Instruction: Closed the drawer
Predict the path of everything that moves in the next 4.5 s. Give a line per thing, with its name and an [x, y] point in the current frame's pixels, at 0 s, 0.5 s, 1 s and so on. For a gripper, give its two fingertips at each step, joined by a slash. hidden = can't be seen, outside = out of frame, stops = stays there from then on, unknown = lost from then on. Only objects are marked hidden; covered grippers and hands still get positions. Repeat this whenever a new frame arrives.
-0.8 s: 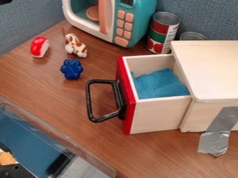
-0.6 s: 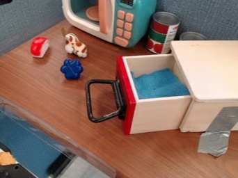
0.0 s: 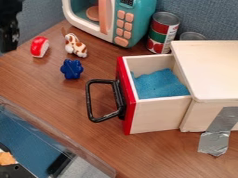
red-fronted wooden drawer with black handle: [153, 94] [153, 94] [153, 94] [156, 93] [167, 92] [178, 91] [190, 90] [207, 90] [211, 89] [211, 89]
black robot gripper: [0, 33]/[8, 51] [6, 60]/[18, 80] [27, 79]/[38, 101] [44, 89]/[54, 112] [60, 86]/[72, 108] [77, 83]/[89, 104] [93, 81]/[107, 100] [109, 80]/[123, 99] [112, 80]/[126, 98] [106, 87]/[119, 107]

